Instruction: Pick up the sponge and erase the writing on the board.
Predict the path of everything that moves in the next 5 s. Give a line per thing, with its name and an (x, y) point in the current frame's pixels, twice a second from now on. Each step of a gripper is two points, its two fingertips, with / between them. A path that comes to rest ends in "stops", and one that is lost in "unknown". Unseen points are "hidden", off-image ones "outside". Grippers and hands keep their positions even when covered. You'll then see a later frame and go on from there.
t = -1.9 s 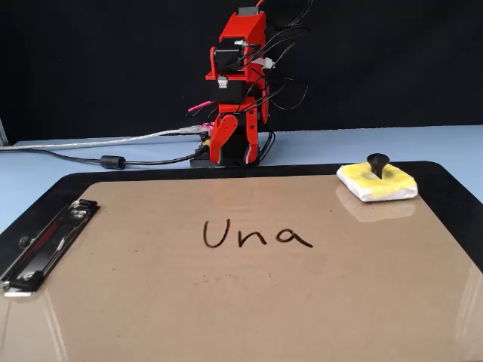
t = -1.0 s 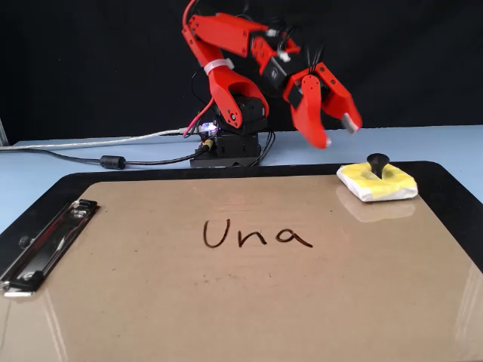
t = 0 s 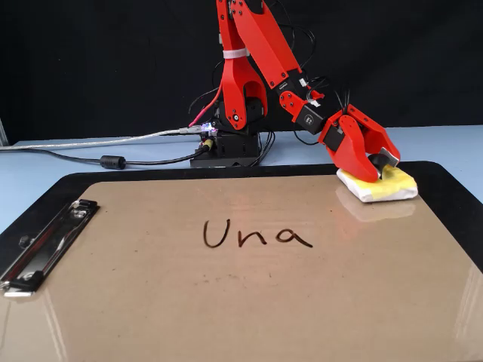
yellow and white sponge with black knob: (377, 180) (376, 180) (299, 146) (226, 161) (210, 196) (212, 204) (216, 224) (229, 218) (239, 196) (245, 214) (261, 205)
red robot gripper: (377, 179)/(395, 165) (380, 179)/(393, 167) (290, 147)/(308, 141) (209, 164)/(231, 164) (191, 197)/(214, 200) (192, 204)/(215, 206) (199, 231)/(215, 232) (215, 226)/(230, 226) (227, 204)/(242, 203) (233, 220)/(248, 220) (253, 213)/(269, 211)

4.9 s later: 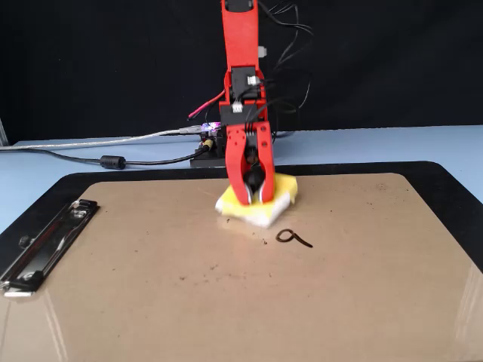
yellow and white sponge with black knob: (257, 196) (278, 242) (297, 240) (292, 210) (307, 221) (273, 235) (237, 217) (229, 219) (253, 217) (286, 208) (343, 183)
red robot gripper: (248, 204)/(263, 201) (272, 252)/(291, 250) (296, 249)/(314, 244) (292, 218)/(307, 214) (309, 227)/(326, 223) (266, 240)/(283, 238) (223, 222)/(238, 222) (214, 225)/(230, 224) (243, 222)/(259, 220) (285, 212)/(300, 210) (353, 189)/(366, 182)

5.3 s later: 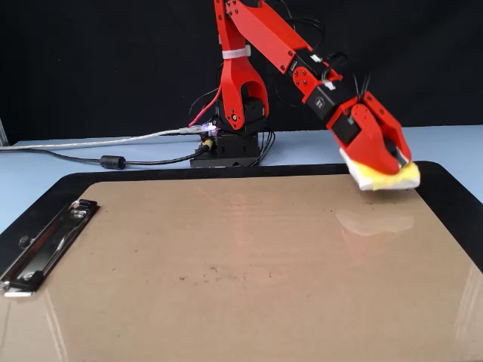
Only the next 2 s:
yellow and white sponge with black knob: (380, 165) (379, 175) (379, 180) stops
red robot gripper: (397, 173)/(408, 162) (390, 156)/(411, 142) (333, 146)/(363, 136) (226, 148)/(264, 148) (225, 155)/(258, 158)

